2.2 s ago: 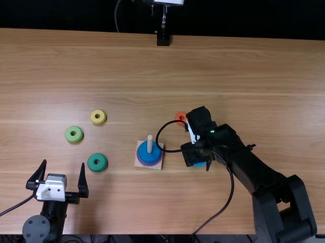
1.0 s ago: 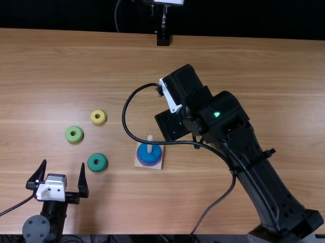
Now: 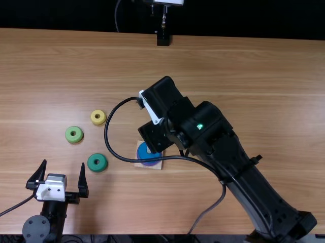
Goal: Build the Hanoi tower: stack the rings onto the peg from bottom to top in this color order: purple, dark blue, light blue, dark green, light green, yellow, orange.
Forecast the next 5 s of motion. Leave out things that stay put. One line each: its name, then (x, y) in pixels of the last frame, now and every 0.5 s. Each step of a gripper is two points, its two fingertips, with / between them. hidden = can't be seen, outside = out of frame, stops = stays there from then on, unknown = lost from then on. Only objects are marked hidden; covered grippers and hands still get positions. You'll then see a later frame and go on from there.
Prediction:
robot's right gripper: (144, 136)/(165, 121) (139, 134)/(159, 120) (136, 136)/(156, 121) (135, 137)/(155, 122) (136, 137)/(155, 123) (135, 139)/(155, 125) (134, 140)/(156, 124) (123, 135)/(149, 116) (140, 81)/(173, 66) (225, 85)/(265, 80) (253, 145)/(296, 143)

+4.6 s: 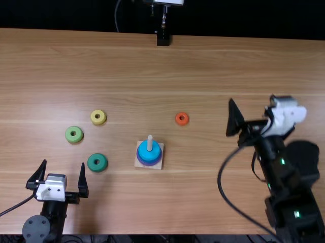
robot's left gripper: (47, 160)/(83, 163) (48, 160)/(83, 163) (48, 160)/(83, 163) (48, 160)/(83, 163) (47, 160)/(83, 163) (48, 160)/(83, 163) (48, 160)/(83, 163) (47, 160)/(83, 163) (26, 156)/(68, 158) (51, 142)/(87, 147) (75, 152)/(105, 158)
robot's right gripper: (231, 100)/(271, 95) (251, 151)/(293, 149) (253, 163)/(295, 161) (243, 160)/(282, 159) (231, 165)/(266, 163) stops

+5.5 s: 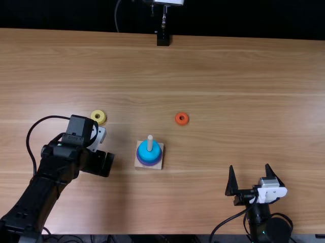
robot's left gripper: (80, 157)/(109, 164) (81, 155)/(110, 162) (82, 157)/(110, 164) (82, 157)/(111, 165) (85, 158)/(104, 164) (84, 152)/(103, 157) (84, 146)/(104, 154) (103, 135)/(124, 143) (128, 126)/(149, 135) (137, 127)/(157, 137) (142, 131)/(162, 141)

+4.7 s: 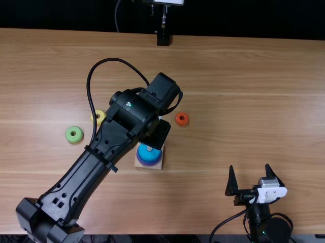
dark green ring: hidden hidden hidden (150, 141) (150, 146) stops
robot's left gripper: (137, 128)/(158, 137) (142, 131)/(162, 141) (142, 131)/(162, 141) (141, 131)/(161, 140) (134, 122)/(160, 132) (108, 91)/(141, 95) (59, 94)/(92, 96) (60, 117)/(91, 121) (56, 123)/(86, 128) (58, 127)/(87, 133) (58, 128)/(87, 133)

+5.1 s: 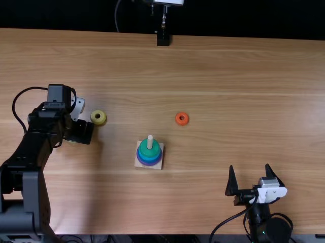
light green ring: (74, 134) hidden hidden (69, 142) hidden hidden hidden hidden hidden hidden hidden
robot's left gripper: (58, 128)/(87, 134) (58, 133)/(85, 138) (63, 136)/(80, 139) (63, 138)/(81, 143) (84, 129)/(104, 136) (113, 126)/(132, 134) (129, 128)/(149, 136) (136, 130)/(155, 139) (139, 133)/(158, 141) stops

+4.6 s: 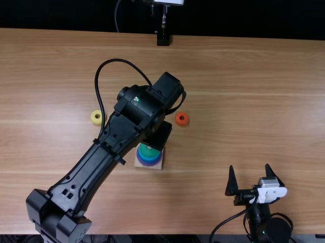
robot's left gripper: (139, 133)/(158, 141) (139, 133)/(158, 141) (139, 133)/(158, 141) (138, 133)/(163, 143) (138, 123)/(168, 135) (99, 99)/(133, 103) (81, 85)/(112, 91) (80, 102)/(108, 110) (82, 108)/(109, 115) (82, 114)/(108, 120) (88, 115)/(102, 119)

